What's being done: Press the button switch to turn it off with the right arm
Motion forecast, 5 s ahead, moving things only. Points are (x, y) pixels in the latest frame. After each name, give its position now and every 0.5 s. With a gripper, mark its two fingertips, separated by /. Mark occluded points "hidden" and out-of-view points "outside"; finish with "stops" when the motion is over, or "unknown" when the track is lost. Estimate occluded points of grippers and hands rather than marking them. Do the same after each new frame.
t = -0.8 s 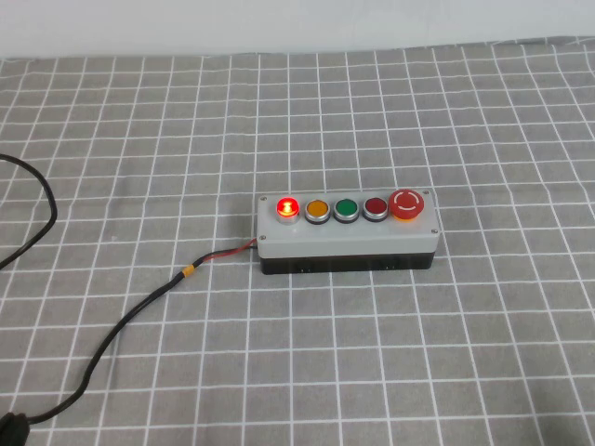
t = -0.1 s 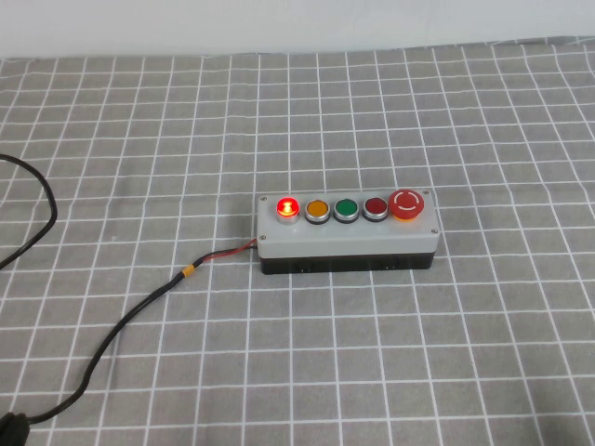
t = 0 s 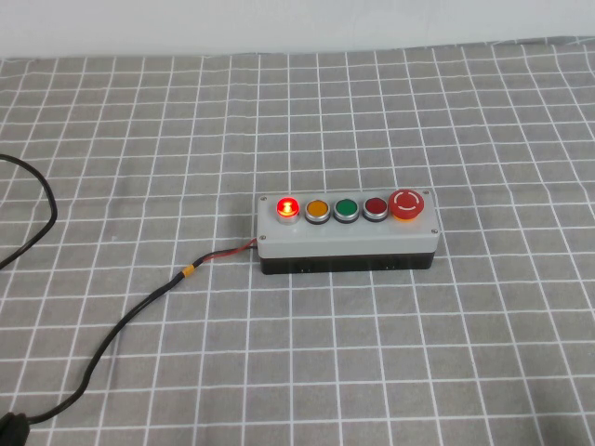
right gripper: outside outside outside outside (419, 240)/(424, 238) (284, 196)/(291, 195) (284, 202)/(292, 201) (283, 202)/(290, 201) (281, 193)/(287, 191) (310, 141)/(317, 139) (475, 196)/(482, 193)

